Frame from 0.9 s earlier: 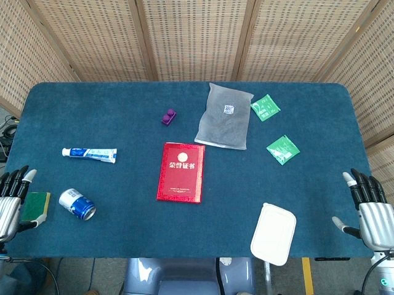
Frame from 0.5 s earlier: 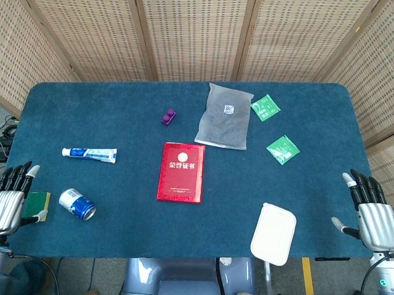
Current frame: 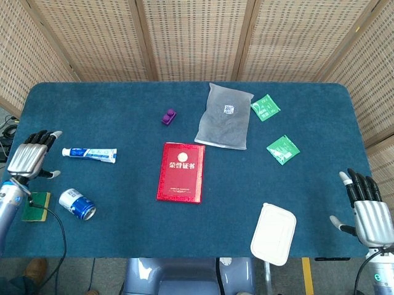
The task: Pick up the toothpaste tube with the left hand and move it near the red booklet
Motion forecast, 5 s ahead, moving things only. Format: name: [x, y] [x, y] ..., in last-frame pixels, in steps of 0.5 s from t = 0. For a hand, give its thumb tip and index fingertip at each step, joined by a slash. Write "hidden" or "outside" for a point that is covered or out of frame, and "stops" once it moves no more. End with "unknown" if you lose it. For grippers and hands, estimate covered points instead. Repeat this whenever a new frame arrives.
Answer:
blue and white toothpaste tube: [90, 154] [90, 154] [91, 154] [98, 153] [116, 162] [142, 184] [164, 199] [164, 208] [170, 211] [175, 213] [174, 214]
left robot hand: [59, 172]/[61, 132] [76, 162]/[79, 135] [87, 162]/[90, 143] [92, 158]/[93, 145] [108, 166]/[109, 156] [133, 188]/[135, 177] [156, 203]/[158, 192] [158, 212]/[160, 202] [165, 215]/[167, 204] [169, 219]/[174, 202] [158, 222]/[168, 182]

